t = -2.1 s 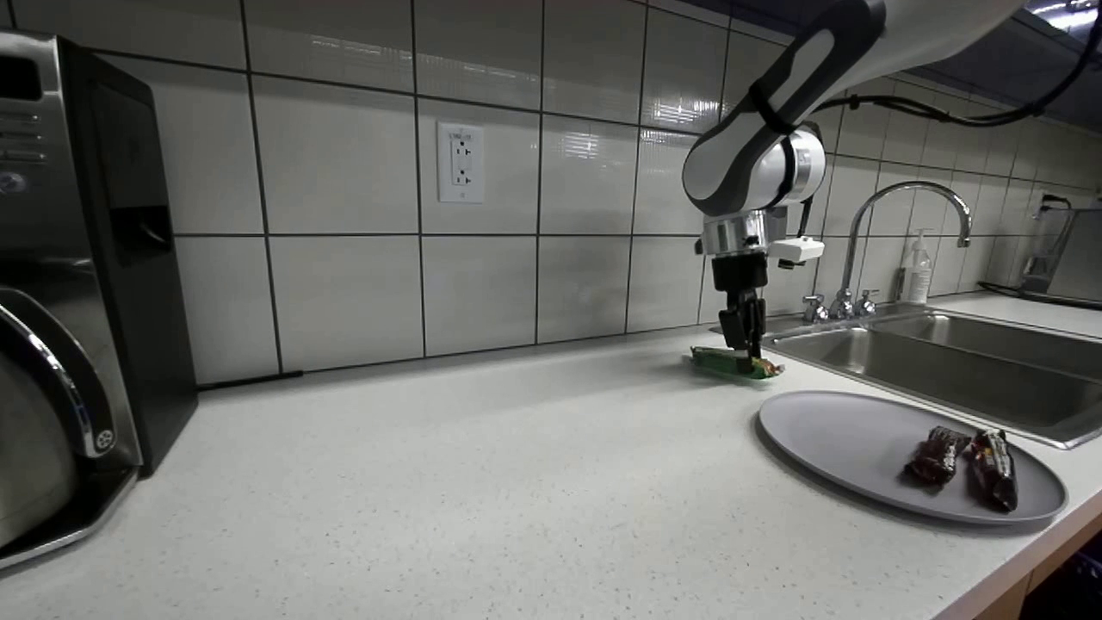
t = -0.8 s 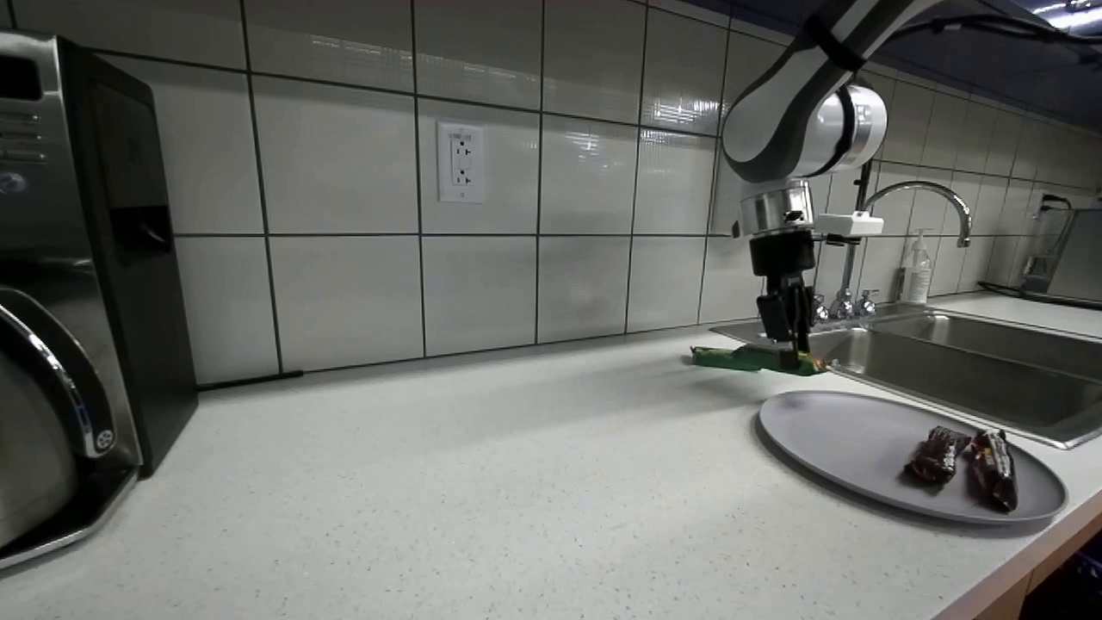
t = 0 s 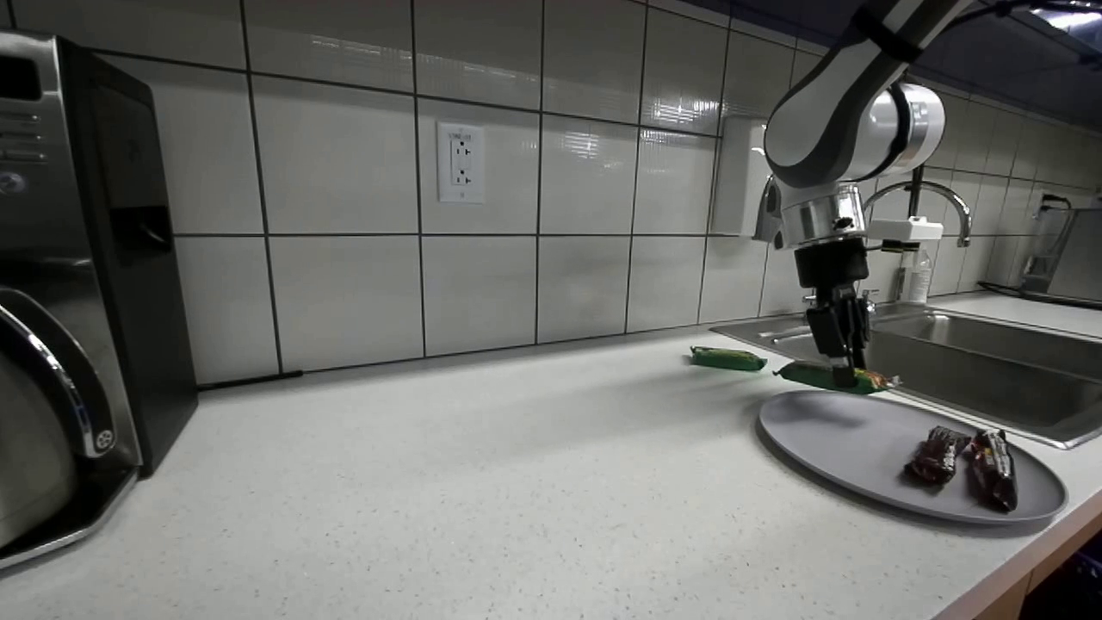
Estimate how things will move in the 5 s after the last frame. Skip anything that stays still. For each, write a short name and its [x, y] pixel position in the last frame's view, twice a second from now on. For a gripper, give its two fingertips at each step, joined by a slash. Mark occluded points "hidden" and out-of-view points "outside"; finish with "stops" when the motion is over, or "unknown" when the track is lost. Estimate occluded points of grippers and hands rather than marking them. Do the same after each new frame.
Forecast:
green wrapped snack bar: [832, 377] [846, 386] [850, 391] [853, 398] [855, 406] stops
gripper: [857, 380]/[849, 387] [870, 388]/[862, 395] [872, 392]/[864, 399] [879, 392]/[867, 401] [880, 378]/[860, 392] [868, 359]/[849, 374] [845, 343]/[827, 359] [813, 337]/[797, 354] [782, 333]/[767, 350] [768, 334]/[757, 351] [763, 339]/[755, 355]

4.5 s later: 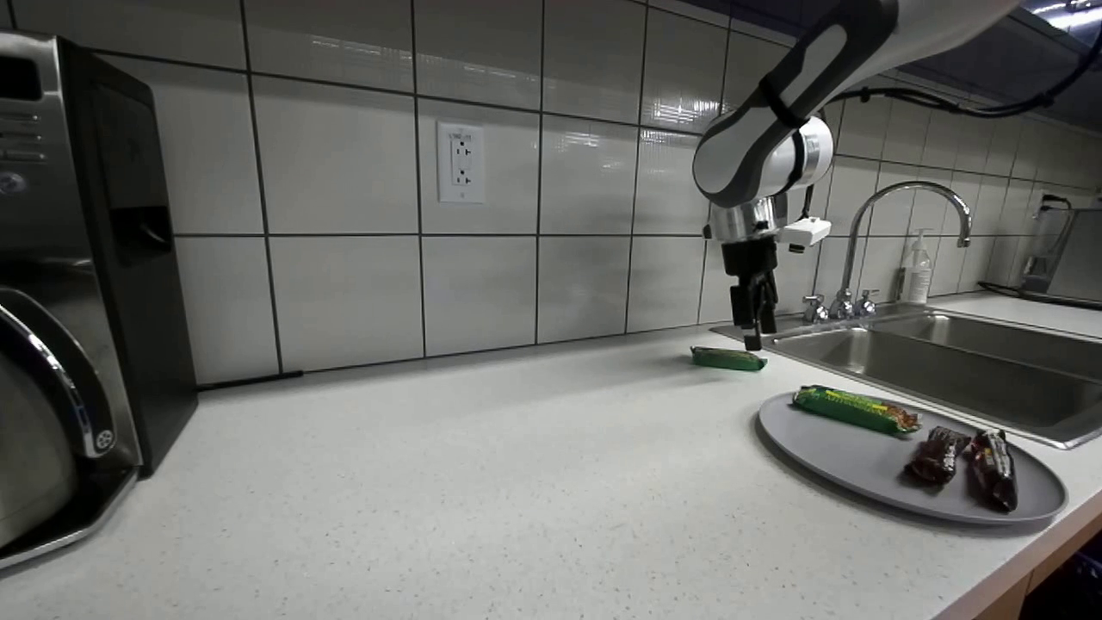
gripper: [768, 335]/[757, 351] [763, 339]/[755, 355] [752, 346]/[746, 361] [743, 349]/[738, 363] [739, 352]/[734, 366] [737, 352]/[732, 366] [735, 354]/[730, 368] [733, 358]/[729, 370] [732, 362]/[729, 369] [730, 359]/[728, 366] [731, 351]/[729, 358]

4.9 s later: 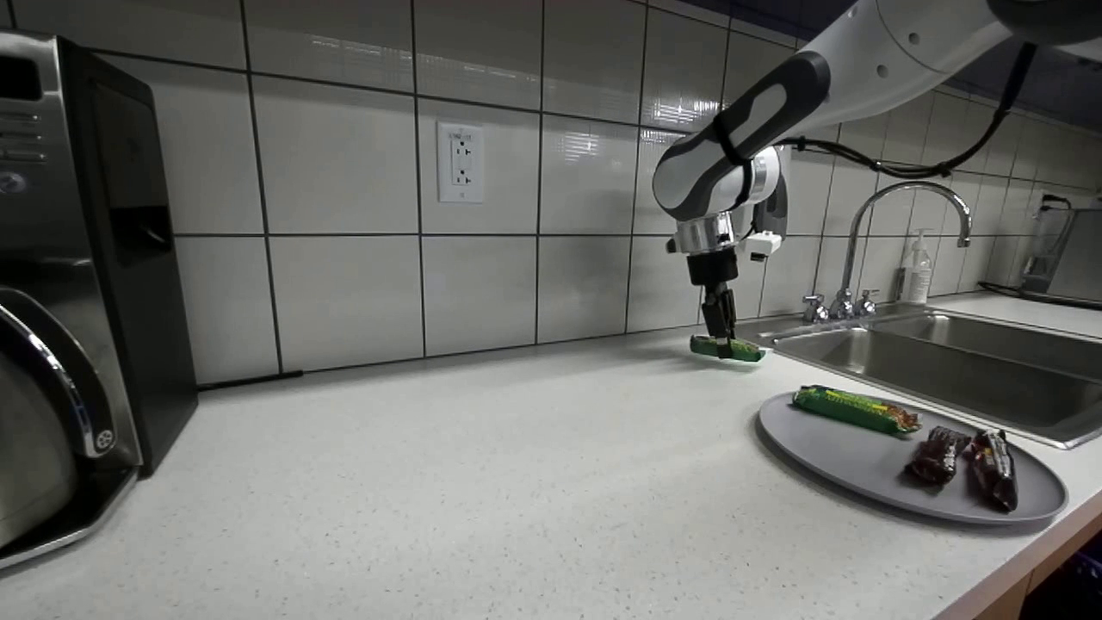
green wrapped snack bar: [727, 348] [744, 349] [761, 350] [789, 363] [816, 377] [844, 392] [849, 405] [846, 418] [841, 432] stops
gripper: [730, 352]/[728, 359] [742, 349]/[740, 355] [762, 355]/[762, 361] [783, 362]/[781, 370] [812, 378]/[809, 388] [847, 395]/[844, 407] [853, 406]/[848, 418] [849, 419]/[843, 432] [845, 422]/[837, 439] [836, 397]/[821, 423] [835, 378]/[815, 403]

